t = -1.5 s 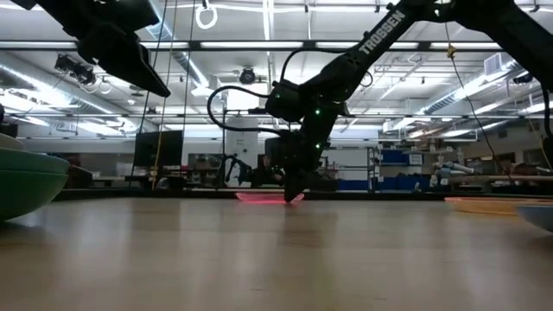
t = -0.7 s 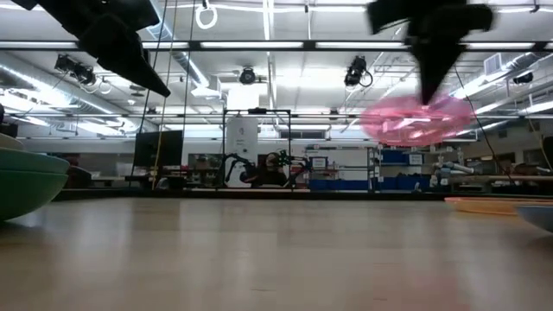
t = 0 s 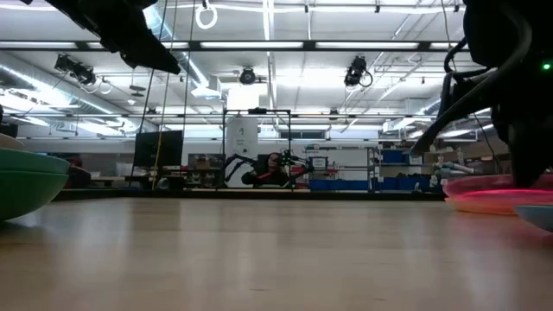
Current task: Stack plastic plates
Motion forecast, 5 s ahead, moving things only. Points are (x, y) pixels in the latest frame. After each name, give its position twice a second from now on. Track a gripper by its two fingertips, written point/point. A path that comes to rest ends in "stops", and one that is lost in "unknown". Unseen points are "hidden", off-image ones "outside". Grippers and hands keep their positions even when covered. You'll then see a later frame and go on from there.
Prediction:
translucent pink plate: (506, 187) (503, 192) (501, 197) (498, 202) (415, 134) (370, 107) (352, 104) (341, 101) (322, 104) (226, 50) hidden
translucent orange plate: (503, 206) (501, 205) (499, 205) (498, 205) (414, 137) (369, 111) (351, 108) (340, 105) (321, 107) (225, 53) hidden
robot's left gripper: (180, 69)/(178, 63) (187, 44)/(185, 35) (184, 29)/(179, 19) (181, 38)/(172, 28) (221, 57)/(211, 51) (314, 66)/(305, 55) (335, 59)/(329, 48) (329, 66)/(327, 63) (326, 71)/(326, 70) outside outside
robot's right gripper: (524, 186)/(523, 184) (510, 185)/(509, 175) (505, 214)/(508, 206) (493, 207)/(493, 206) (429, 89)/(429, 89) (399, 68)/(399, 68) (379, 68)/(378, 69) (372, 68)/(372, 69) (372, 42)/(363, 52) outside outside

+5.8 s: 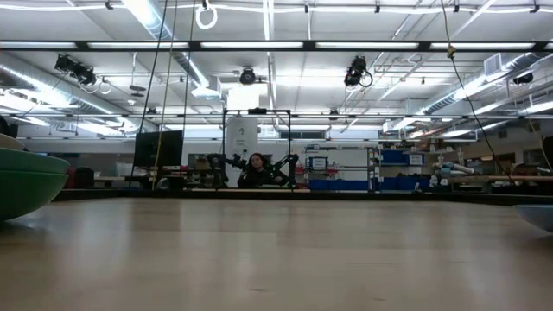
deep green plate: (24, 193) (24, 193) (24, 193) (24, 193) (23, 192) (22, 192) (19, 191) (22, 192) (48, 196) (73, 152) (108, 90)
teal plate: (28, 164) (28, 164) (28, 164) (28, 164) (27, 167) (26, 169) (22, 168) (25, 168) (52, 171) (76, 138) (109, 81)
red plate: hidden hidden hidden hidden hidden (6, 158) hidden (2, 156) (48, 155) hidden hidden
beige plate: (9, 143) (9, 143) (9, 143) (9, 145) (6, 148) (3, 150) hidden (2, 149) (48, 145) hidden hidden
light blue plate: (538, 216) (538, 216) (538, 216) (538, 216) (538, 216) (538, 216) (538, 216) (538, 216) (538, 216) (538, 216) (447, 218)
robot's left gripper: outside outside outside outside outside outside outside outside outside outside (90, 76)/(87, 77)
robot's right gripper: outside outside outside outside outside outside outside outside outside outside (433, 221)/(426, 210)

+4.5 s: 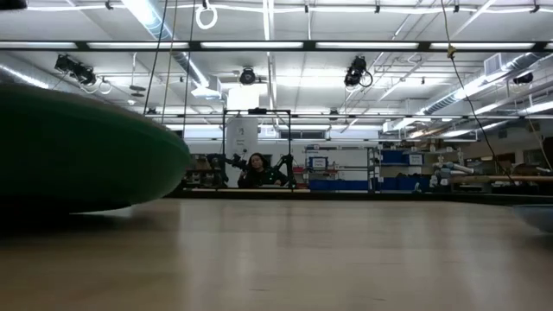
deep green plate: (73, 152) (108, 90) (164, 76) (265, 84) (306, 166) (316, 188) stops
teal plate: (76, 138) (109, 81) (165, 70) (266, 77) (306, 154) (316, 175) stops
light blue plate: (538, 216) (447, 218) (317, 206) (309, 206) stops
robot's left gripper: outside (90, 76)/(87, 77) (134, 49)/(132, 49) (276, 53)/(276, 53) (317, 159)/(317, 161) (282, 112)/(275, 112) (220, 69)/(215, 58) (204, 99)/(206, 91) (186, 82)/(189, 73) (174, 64)/(175, 54) (173, 40)/(168, 30)
robot's right gripper: outside (433, 221)/(426, 210) (329, 158)/(333, 153) (431, 40)/(428, 51) (490, 38)/(478, 54) (428, 100)/(421, 98) (379, 154)/(373, 146) (329, 145)/(328, 140) (302, 168)/(302, 165) (309, 129)/(308, 131) (355, 75)/(352, 82)

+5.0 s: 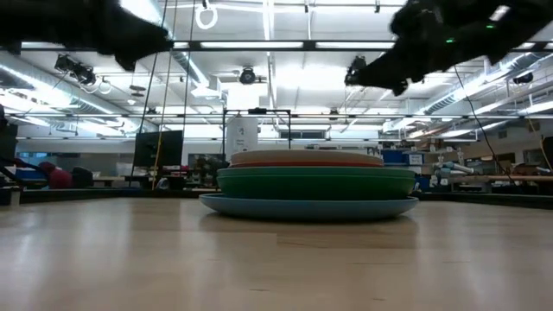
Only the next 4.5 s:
robot's left gripper: (173, 40)/(168, 30) (143, 52)/(140, 46) (146, 62)/(146, 61) (144, 77)/(144, 77) stops
robot's right gripper: (355, 75)/(352, 82) (408, 56)/(408, 56) (428, 80)/(428, 80) (425, 92)/(424, 93) stops

